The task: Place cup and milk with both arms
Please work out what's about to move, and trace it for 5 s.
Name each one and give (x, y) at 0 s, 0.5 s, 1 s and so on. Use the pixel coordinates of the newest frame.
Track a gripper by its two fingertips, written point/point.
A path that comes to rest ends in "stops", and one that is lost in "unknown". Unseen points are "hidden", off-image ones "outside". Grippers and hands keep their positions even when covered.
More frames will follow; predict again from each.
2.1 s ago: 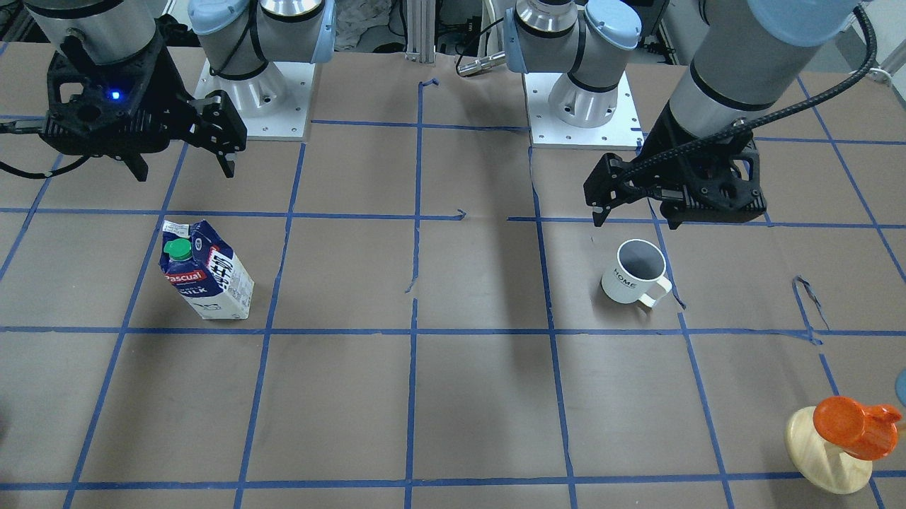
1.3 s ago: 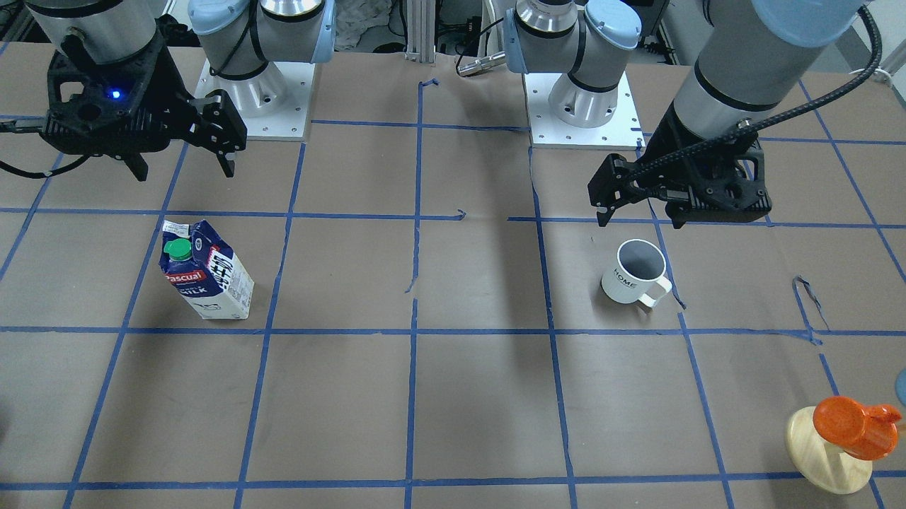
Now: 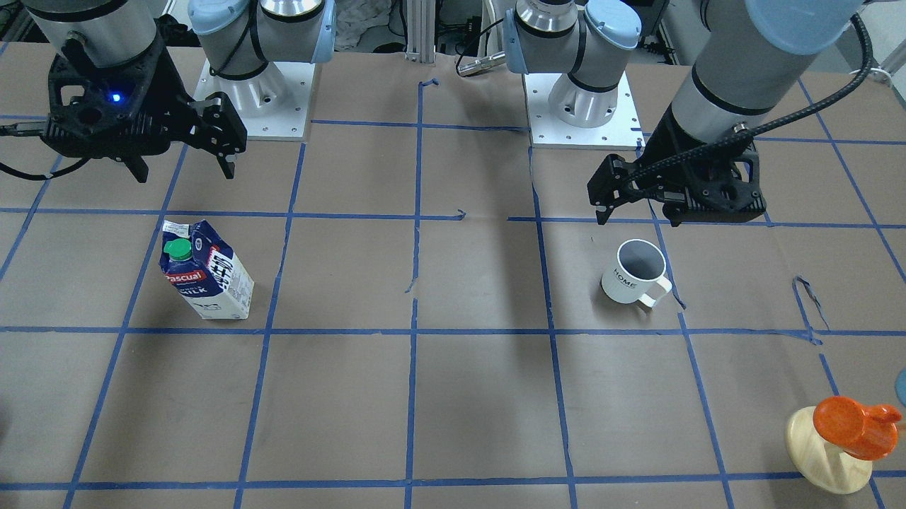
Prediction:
robot's left gripper: (671, 225)/(605, 224) (670, 227)/(604, 226) (677, 227)/(612, 227) (723, 240)/(670, 251) (714, 255)/(671, 269) (693, 261)/(652, 275) (682, 264)/(645, 278) (679, 266)/(652, 279) (686, 257)/(647, 276) (702, 245)/(661, 265) (691, 241)/(652, 262)

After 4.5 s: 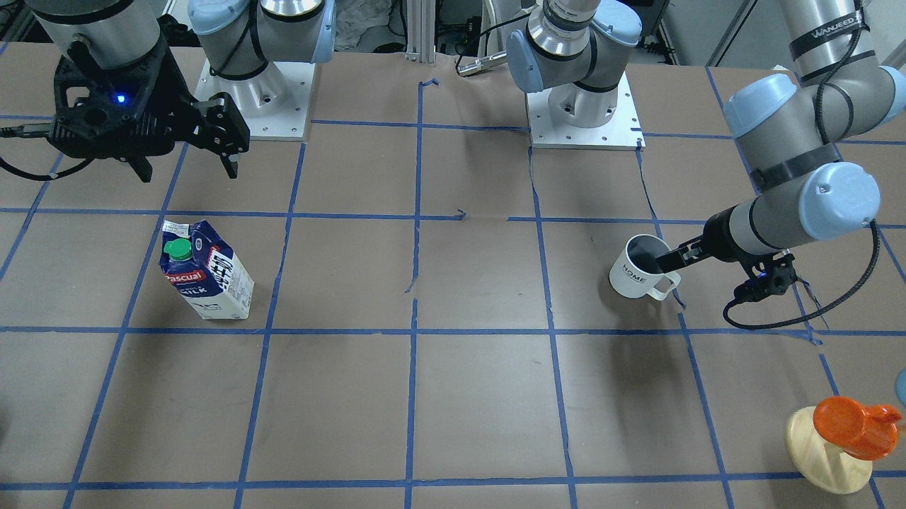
white mug: (643, 267) (643, 267) (643, 267) (645, 274) (609, 310) (570, 349) (525, 379) (470, 397) (424, 411) stops
blue and white milk carton: (207, 271) (207, 271) (207, 271) (207, 271) (207, 271) (207, 271) (205, 273) (202, 279) (202, 290) (214, 334) (270, 378)
robot's left gripper: (702, 245)/(661, 265) (691, 241)/(652, 262) (675, 249)/(651, 262) (663, 259)/(661, 260) (667, 289)/(665, 291) (618, 329)/(617, 331) (530, 354)/(528, 356) (467, 377)/(465, 380) (433, 386)/(432, 388) (431, 378)/(424, 394) (476, 356)/(444, 400)
robot's right gripper: (232, 174)/(153, 177) (233, 174)/(154, 177) (234, 174)/(155, 177) (229, 176)/(150, 179) (207, 205)/(133, 206) (212, 247)/(146, 252) (213, 254)/(155, 258) (200, 257)/(172, 259) (196, 262)/(170, 264) (208, 300)/(180, 303) (272, 376)/(244, 379)

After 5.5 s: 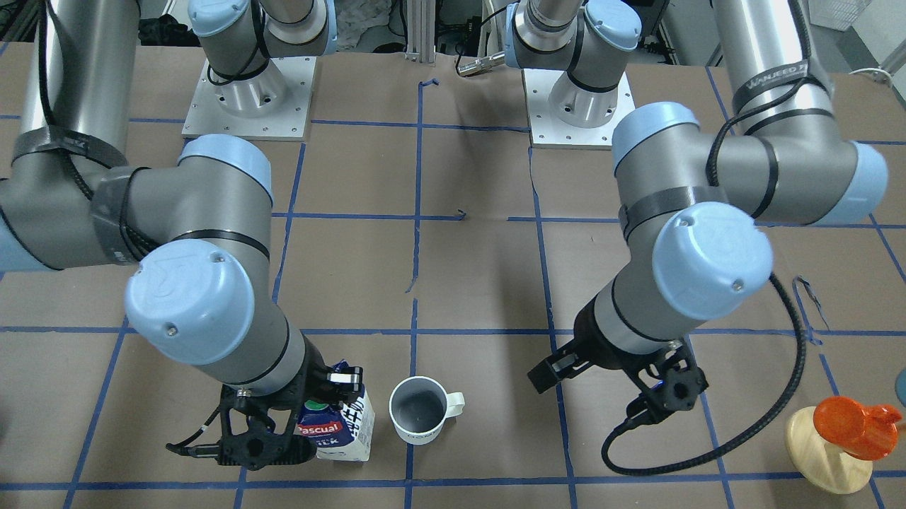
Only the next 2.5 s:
blue and white milk carton: (335, 418) (348, 411) stops
robot's left gripper: (589, 351)/(539, 385) (681, 323)/(624, 350) (705, 289)/(645, 311) (708, 252)/(645, 270) (699, 226)/(636, 244) (691, 204)/(626, 220)
robot's right gripper: (335, 399)/(308, 400) (358, 393)/(332, 394) (362, 383)/(303, 385) (313, 302)/(234, 304) (273, 203)/(194, 208) (271, 179)/(195, 183)

